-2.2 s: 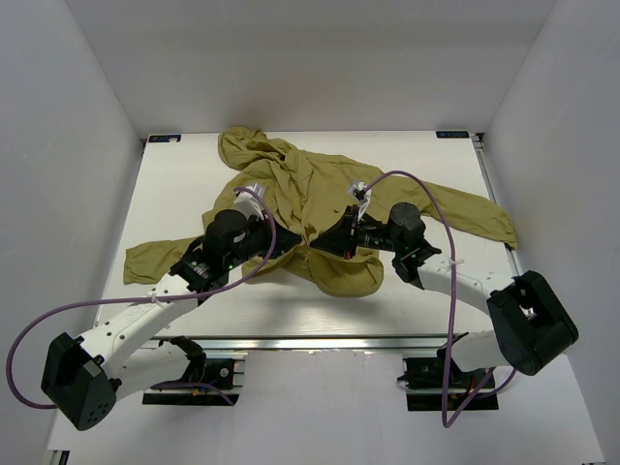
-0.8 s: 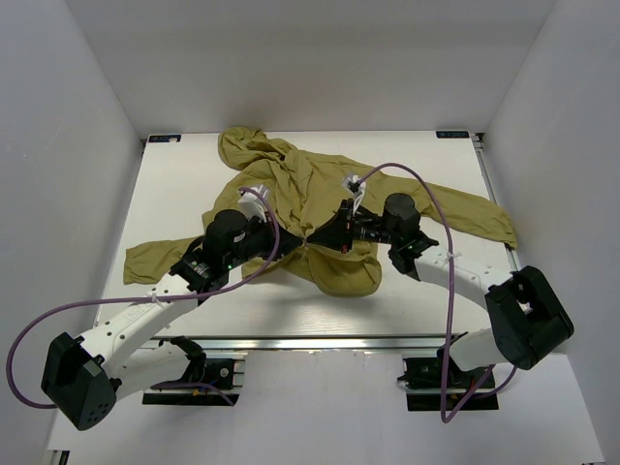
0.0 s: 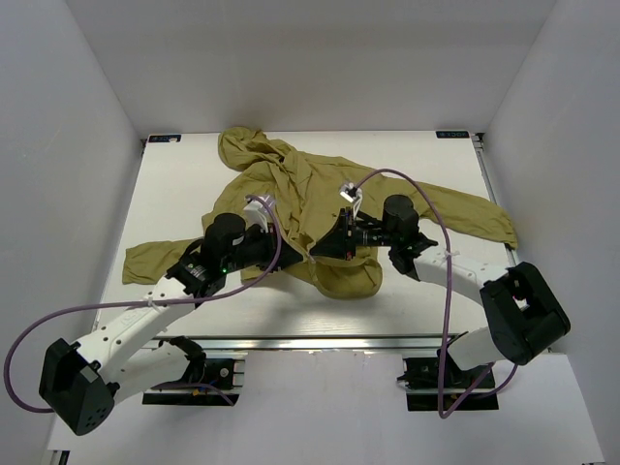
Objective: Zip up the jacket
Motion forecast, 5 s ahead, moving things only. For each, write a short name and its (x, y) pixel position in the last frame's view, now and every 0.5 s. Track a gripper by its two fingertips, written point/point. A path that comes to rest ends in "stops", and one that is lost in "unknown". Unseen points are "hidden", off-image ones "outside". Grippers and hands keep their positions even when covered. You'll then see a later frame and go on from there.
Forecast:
robot's left gripper: (301, 256)/(302, 256) (288, 268)/(302, 268) (289, 288)/(301, 280) (300, 279)/(306, 274) (307, 274)/(309, 270) (309, 272)/(310, 269) (310, 273)/(310, 270) (310, 273)/(310, 269) (310, 271)/(310, 270) (309, 272)/(309, 272) (306, 268)/(306, 268)
robot's right gripper: (310, 249)/(310, 249) (310, 261)/(310, 261) (311, 265)/(311, 265) (312, 265)/(312, 265) (312, 266)/(312, 266) (312, 262)/(312, 262) (311, 259)/(311, 259) (312, 261)/(312, 261) (312, 262)/(312, 262) (308, 258)/(308, 258) (300, 249)/(300, 249)

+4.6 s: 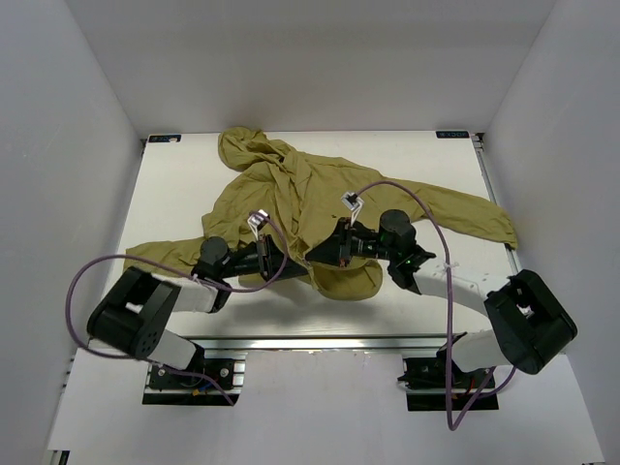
robot's left gripper: (308, 271)/(308, 271) (305, 272)/(305, 272) (302, 275)/(302, 275) (302, 278)/(302, 278) (302, 276)/(302, 276) (301, 275)/(301, 275) (298, 277)/(298, 277) (296, 280)/(296, 280) (292, 282)/(292, 282) stops
robot's right gripper: (305, 255)/(305, 255) (300, 253)/(300, 253) (301, 257)/(301, 257) (303, 266)/(309, 263) (306, 287)/(316, 277) (296, 293)/(303, 287) (295, 279)/(295, 279) (286, 265)/(286, 265) (278, 257)/(278, 257) (286, 254)/(286, 254) (285, 239)/(285, 239)

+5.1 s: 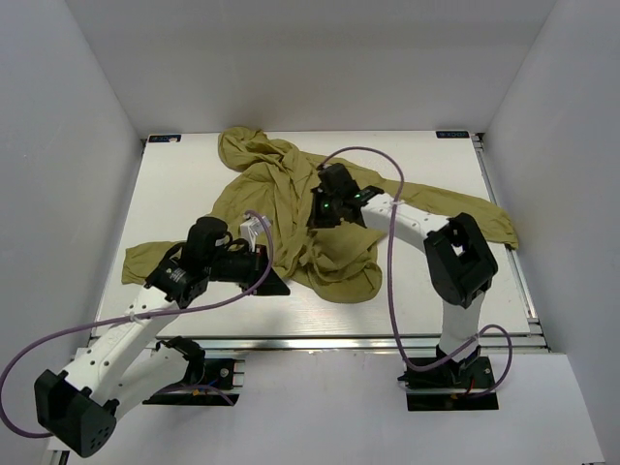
olive green hooded jacket: (313, 217) (313, 217) (313, 217) (313, 217) (313, 217) (313, 217) (313, 217) (313, 217) (313, 215) (316, 213) (324, 202)
robot's left gripper: (289, 290)/(289, 290) (277, 262)/(299, 267) (289, 236)/(316, 256) (290, 228)/(309, 241) (291, 227)/(308, 239) (294, 231)/(310, 243) (300, 235)/(301, 235) (298, 236)/(298, 237) (293, 234)/(294, 235) (303, 289)/(304, 289) (301, 313)/(301, 313)
robot's right gripper: (306, 226)/(306, 226) (304, 223)/(304, 223) (300, 225)/(300, 225) (299, 227)/(299, 227) (299, 227)/(299, 227) (300, 225)/(300, 225) (300, 224)/(300, 224) (302, 225)/(302, 225) (293, 200)/(293, 200) (311, 120)/(311, 120) (341, 89)/(341, 89)

